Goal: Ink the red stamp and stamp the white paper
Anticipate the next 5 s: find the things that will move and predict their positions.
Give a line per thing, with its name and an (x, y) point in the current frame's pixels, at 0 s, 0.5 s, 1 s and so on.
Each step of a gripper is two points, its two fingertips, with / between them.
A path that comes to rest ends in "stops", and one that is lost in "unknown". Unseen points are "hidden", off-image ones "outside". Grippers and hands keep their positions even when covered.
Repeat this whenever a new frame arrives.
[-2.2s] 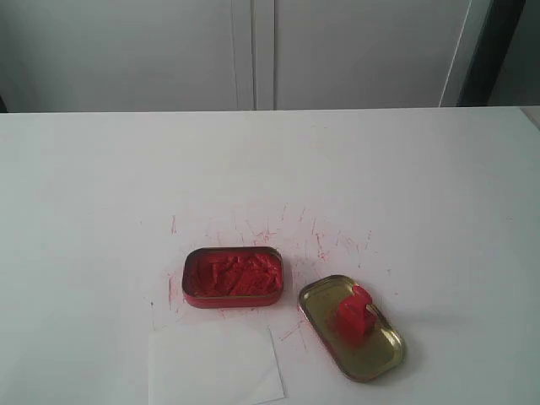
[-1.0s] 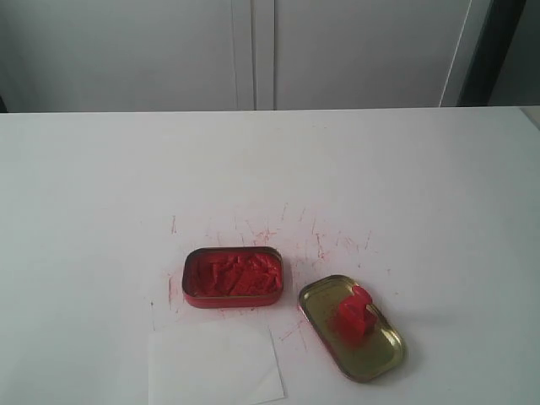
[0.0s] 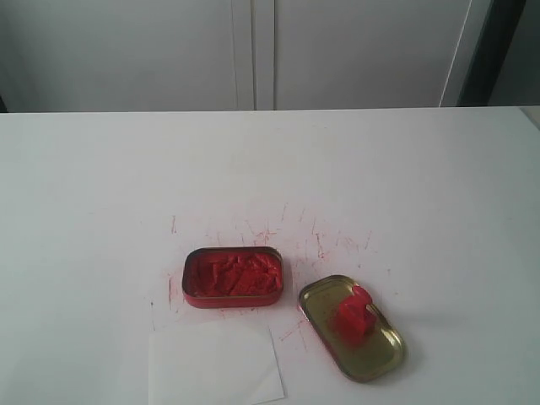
robot's right gripper: outside outside outside outside outside outside (537, 208)/(537, 208) (478, 226)/(478, 226) (405, 210)/(406, 210) (355, 238)/(355, 238) (369, 279)/(369, 279)

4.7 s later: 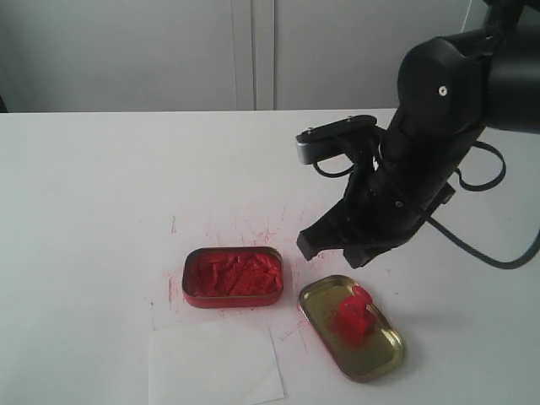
red stamp: (356, 313) (356, 313) (356, 313) (356, 313) (356, 313) (356, 313) (355, 314) (353, 305) (344, 255) (279, 251) (264, 263)
robot's right gripper: (352, 263)/(352, 263) (378, 290)/(378, 290) (375, 286)/(375, 286) (354, 290)/(378, 280) (345, 297)/(368, 286) (344, 313)/(366, 301) (344, 322)/(366, 310) (352, 318)/(361, 312) (343, 266)/(354, 262) (266, 257)/(278, 253) (249, 269)/(260, 265)

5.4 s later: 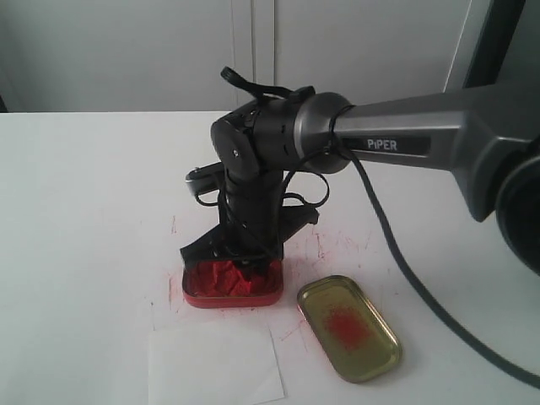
red stamp: (251, 272) (251, 273) (250, 273) (246, 263) (243, 253) (241, 247) (240, 245) (242, 248) (240, 255) (223, 270) (213, 279)
red ink tin: (233, 277) (233, 277) (233, 277) (228, 271) (224, 266) (222, 264) (223, 263) (226, 265) (229, 268) stops
robot's right gripper: (247, 276)/(257, 272) (249, 288)/(259, 284) (247, 287)/(257, 283) (243, 277)/(254, 273) (237, 257)/(247, 254) (236, 253)/(245, 250) (233, 247)/(243, 245) (234, 236)/(244, 233) (238, 252)/(247, 249) (211, 255)/(221, 250) (212, 293)/(222, 287)

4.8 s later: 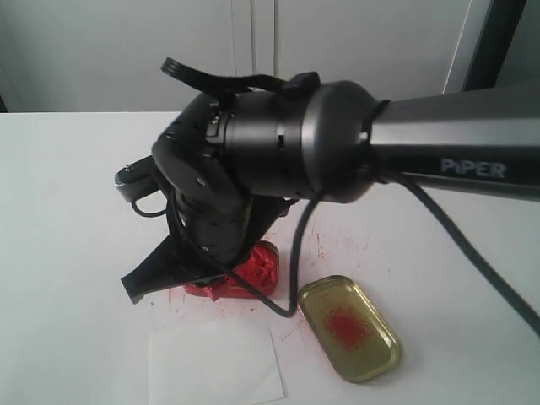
red stamp: (213, 279) hidden (214, 357) (215, 360) (215, 362) (215, 362) (215, 362) (216, 362) (221, 362) (229, 358) (235, 351)
white paper: (214, 368) (214, 368) (214, 368) (213, 367) (212, 366) (212, 366) (212, 366) (212, 367) (216, 367) (225, 365) (236, 358)
robot's right gripper: (205, 275)/(215, 269) (207, 331)/(218, 325) (207, 353)/(218, 347) (208, 363)/(218, 356) (215, 370)/(225, 364) (215, 373)/(226, 367) (215, 374)/(225, 368) (215, 374)/(225, 368) (216, 370)/(227, 366) (225, 356)/(236, 357) (234, 345)/(245, 348)

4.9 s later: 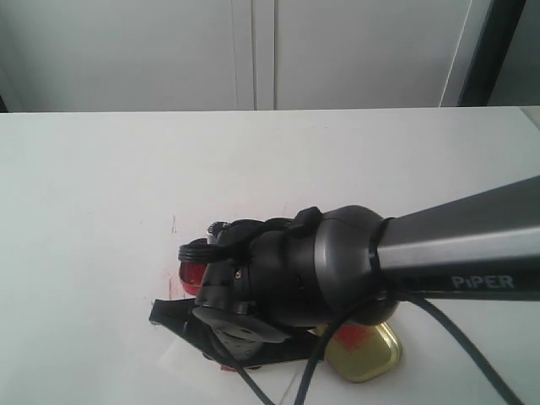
red stamp: (235, 351) hidden hidden hidden hidden (266, 240) (294, 220) (299, 223) (304, 232) (307, 230) (311, 229)
robot's right gripper: (232, 347)/(243, 350) (235, 329)/(246, 332) (229, 309)/(240, 312) (210, 272)/(221, 274) (232, 262)/(242, 264) (262, 241)/(271, 243) (289, 214)/(297, 217) (288, 219)/(294, 223) (294, 229)/(299, 233) (298, 226)/(303, 232) (301, 225)/(308, 232)

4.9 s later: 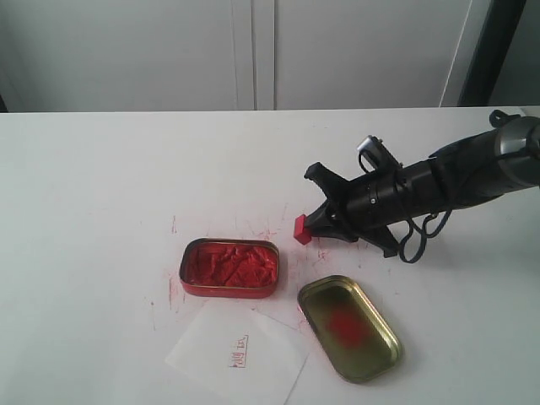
red stamp: (310, 229) (313, 232) (319, 233) stops
robot's right gripper: (301, 225)/(307, 231) (299, 221)/(312, 235) (327, 213)/(342, 228) (348, 225)/(350, 226) (349, 232)/(349, 233) (418, 268)/(418, 267) (463, 282)/(463, 282) (515, 274)/(515, 274) (526, 268)/(526, 268) outside outside

